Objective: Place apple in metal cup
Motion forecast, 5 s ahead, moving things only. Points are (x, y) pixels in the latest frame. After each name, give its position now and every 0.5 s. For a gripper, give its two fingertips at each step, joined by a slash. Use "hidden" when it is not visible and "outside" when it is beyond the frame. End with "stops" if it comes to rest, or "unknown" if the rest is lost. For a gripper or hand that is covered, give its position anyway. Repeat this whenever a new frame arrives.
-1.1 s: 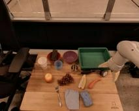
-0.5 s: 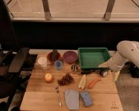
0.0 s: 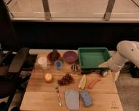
robot's right gripper: (112, 82)/(99, 69) (112, 82)/(99, 69) (112, 82)/(99, 69) (107, 77)/(94, 65) (91, 74)/(77, 65) (85, 74)/(70, 66) (83, 72)/(67, 65) (68, 70)/(52, 66) (58, 74)/(42, 71) (53, 75)/(38, 74) (55, 77)/(40, 77)

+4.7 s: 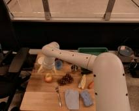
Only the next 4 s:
yellow-red apple: (48, 78) (48, 78) (50, 75) (52, 72) (62, 62) (70, 59) (71, 59) (73, 62) (75, 64)
robot's right gripper: (54, 76)/(39, 75) (56, 78)/(41, 77) (54, 81)/(45, 80) (52, 75)/(51, 75) (63, 63)/(62, 63) (70, 61)/(69, 60) (70, 61)/(69, 61) (73, 64)/(72, 64) (76, 69)/(70, 65)

